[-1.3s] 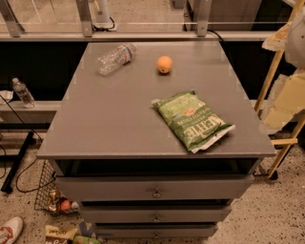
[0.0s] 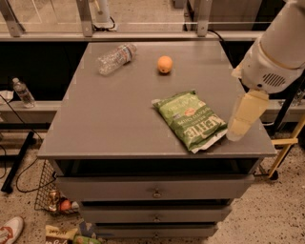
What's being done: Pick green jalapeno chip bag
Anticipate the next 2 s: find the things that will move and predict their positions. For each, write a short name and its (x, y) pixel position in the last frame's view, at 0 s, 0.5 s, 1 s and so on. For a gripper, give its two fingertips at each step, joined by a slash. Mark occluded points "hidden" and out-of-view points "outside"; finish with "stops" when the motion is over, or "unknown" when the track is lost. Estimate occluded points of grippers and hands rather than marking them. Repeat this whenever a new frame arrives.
green jalapeno chip bag: (191, 120) (191, 120) (188, 117) (182, 114) (177, 111)
robot gripper: (232, 139)/(231, 122) (231, 142)/(230, 125) (224, 137)/(223, 124) (215, 127)/(213, 120) (207, 119)/(205, 115)

